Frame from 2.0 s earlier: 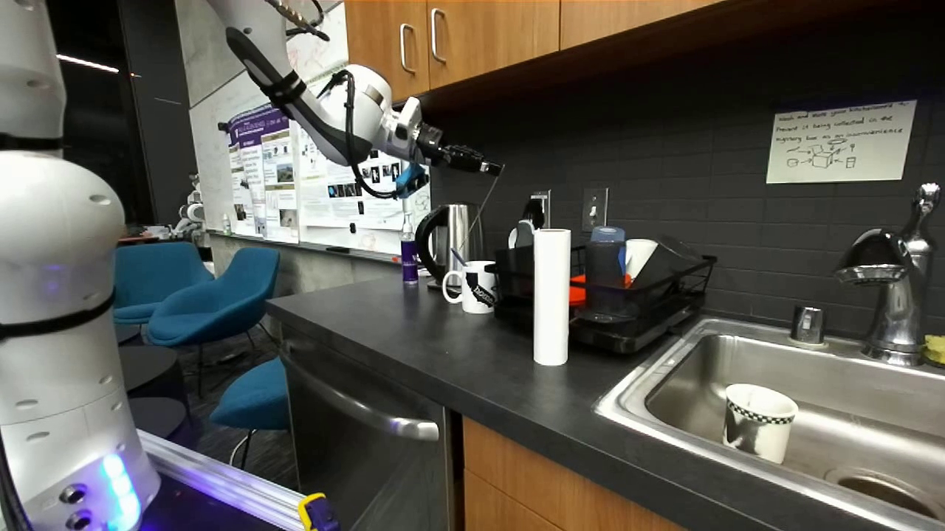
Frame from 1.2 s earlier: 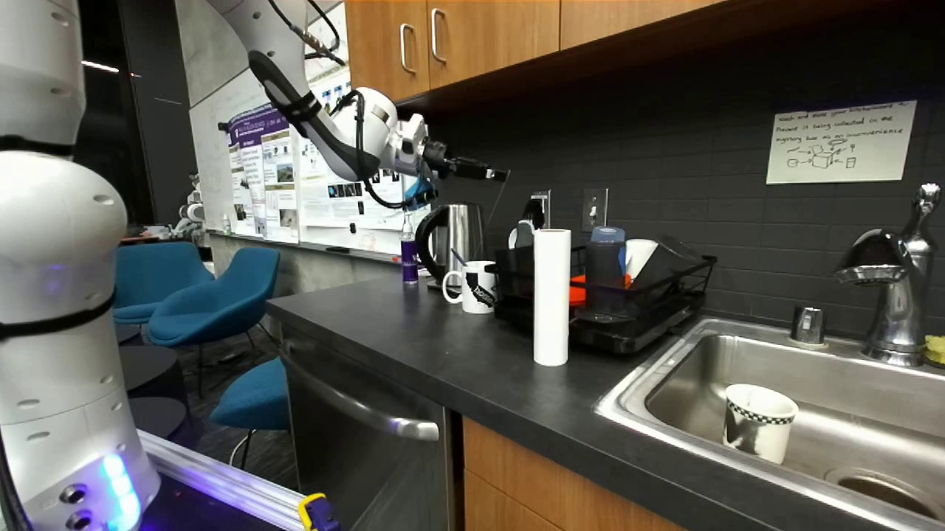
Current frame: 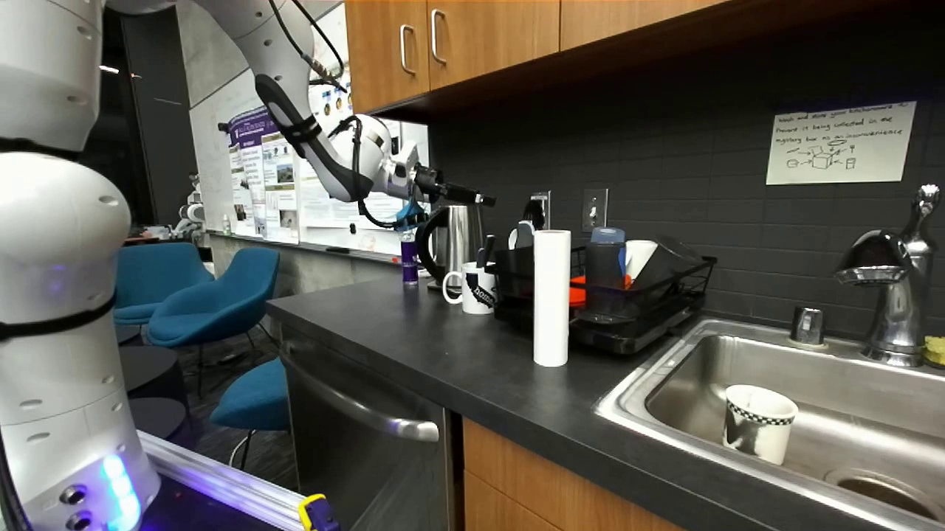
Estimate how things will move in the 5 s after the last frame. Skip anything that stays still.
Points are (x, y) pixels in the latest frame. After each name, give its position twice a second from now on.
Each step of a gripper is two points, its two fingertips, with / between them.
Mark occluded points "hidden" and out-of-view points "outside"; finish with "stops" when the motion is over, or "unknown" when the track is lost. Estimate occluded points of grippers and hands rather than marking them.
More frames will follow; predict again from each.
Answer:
gripper: (495, 200)/(496, 200) (484, 202)/(484, 201) (468, 203)/(461, 202) (450, 215)/(434, 213) (428, 237)/(406, 235) (405, 238)/(378, 239) (408, 215)/(378, 218) (397, 233)/(371, 231) (421, 251)/(405, 244) (425, 266)/(417, 257) (439, 266)/(431, 258)

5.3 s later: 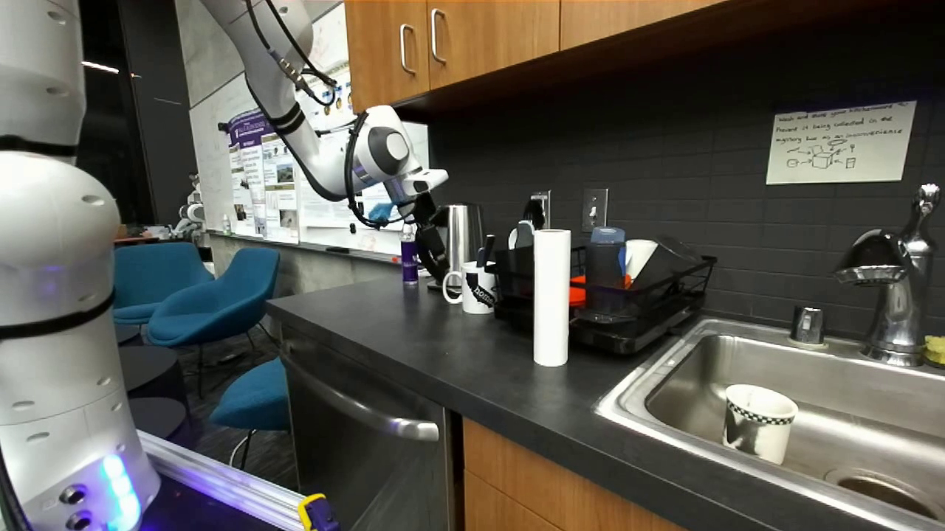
white mug with black print: (474, 288) (474, 288) (474, 288) (474, 288) (465, 287) (444, 286) (419, 285) (390, 284) (368, 284) (362, 280) (362, 276)
metal table knife: (481, 267) (481, 267) (482, 267) (483, 267) (476, 267) (454, 265) (424, 264) (386, 266) (371, 261) stops
gripper: (447, 269)/(439, 261) (458, 276)/(451, 267) (462, 285)/(457, 279) (457, 287)/(456, 285) (449, 287)/(448, 285) (426, 288)/(424, 287) (401, 291)/(397, 290) (375, 295)/(369, 294) (356, 288)/(350, 288) (356, 275)/(349, 275) (357, 273)/(350, 273)

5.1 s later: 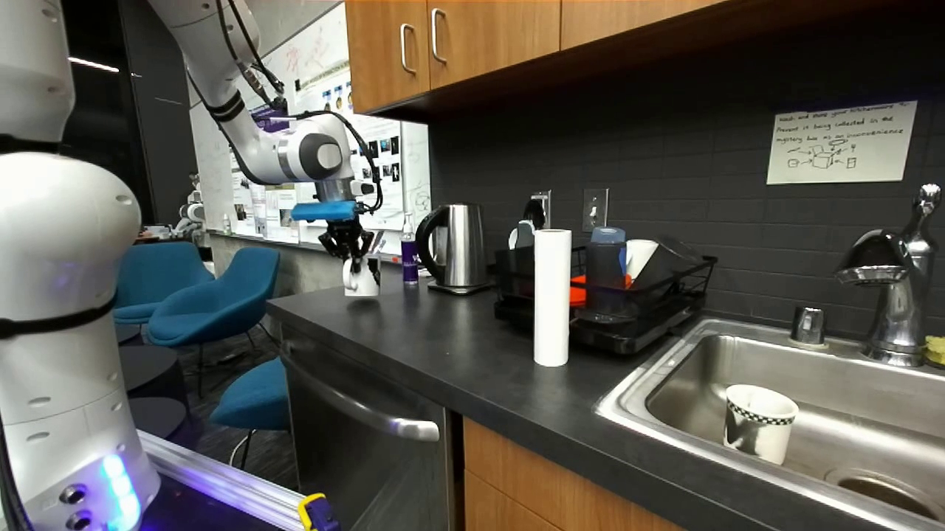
gripper: (357, 273)/(350, 273) (362, 270)/(355, 270) (366, 268)/(359, 268) (373, 270)/(366, 270) (383, 269)/(367, 269) (385, 269)/(354, 268) (375, 266)/(341, 264) (378, 263)/(341, 260) (372, 259)/(333, 257) (369, 247)/(328, 246) (369, 234)/(326, 234)

